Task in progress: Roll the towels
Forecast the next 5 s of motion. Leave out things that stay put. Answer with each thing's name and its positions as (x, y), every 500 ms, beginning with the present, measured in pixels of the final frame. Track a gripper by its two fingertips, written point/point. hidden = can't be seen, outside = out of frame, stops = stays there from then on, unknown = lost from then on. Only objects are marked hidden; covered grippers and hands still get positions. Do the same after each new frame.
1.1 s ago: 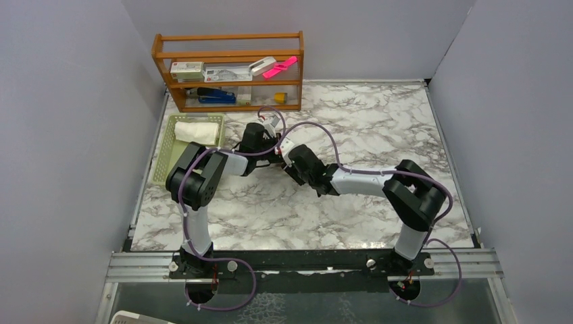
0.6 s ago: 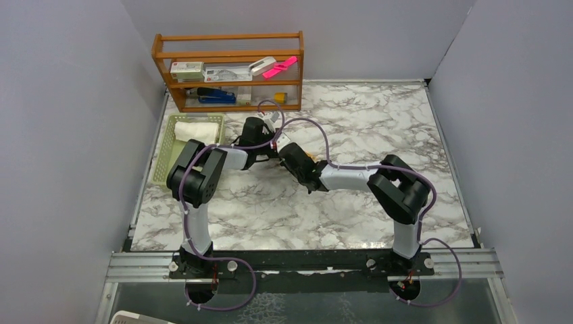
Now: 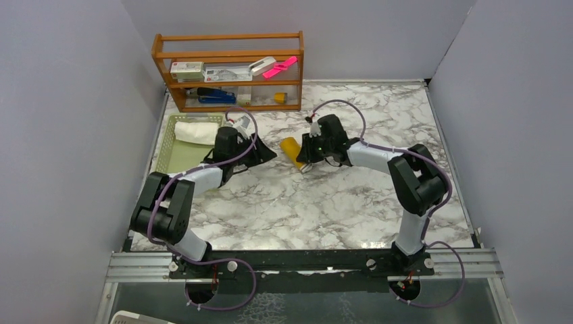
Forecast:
yellow rolled towel: (295, 153) (292, 158) (295, 157) (295, 157) (295, 157) (295, 157) (294, 150) (263, 131) (233, 136) (206, 145) (192, 149)
robot's left gripper: (269, 156)/(276, 154) (282, 166)/(291, 163) (286, 161)/(295, 158) (288, 159)/(295, 155) (290, 156)/(297, 153) (293, 155)/(297, 153) (292, 149)/(295, 148) (264, 127)/(266, 126) (195, 129)/(198, 127) (186, 156)/(186, 153) (184, 150)/(183, 148)
robot's right gripper: (297, 160)/(301, 159) (296, 165)/(298, 166) (298, 163)/(300, 164) (298, 163)/(299, 164) (298, 164)/(299, 165) (297, 164)/(299, 165) (296, 163)/(299, 164) (310, 153)/(314, 153) (310, 155)/(313, 154) stops

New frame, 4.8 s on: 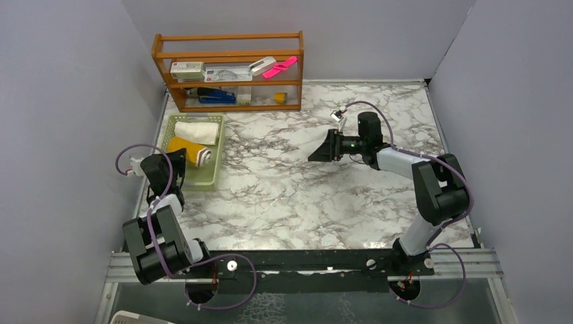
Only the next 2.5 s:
yellow rolled towel: (189, 151) (196, 146) (200, 144) stops
robot's left gripper: (184, 151)/(184, 149) (193, 150)/(192, 148) (195, 140)/(194, 135) (195, 154)/(193, 132) (180, 141)/(185, 117) (219, 121)/(242, 118)
robot's right gripper: (308, 159)/(311, 158) (308, 159)/(311, 158) (308, 159)/(311, 158) (308, 159)/(311, 158) (308, 159)/(313, 158) (311, 134)/(327, 133)

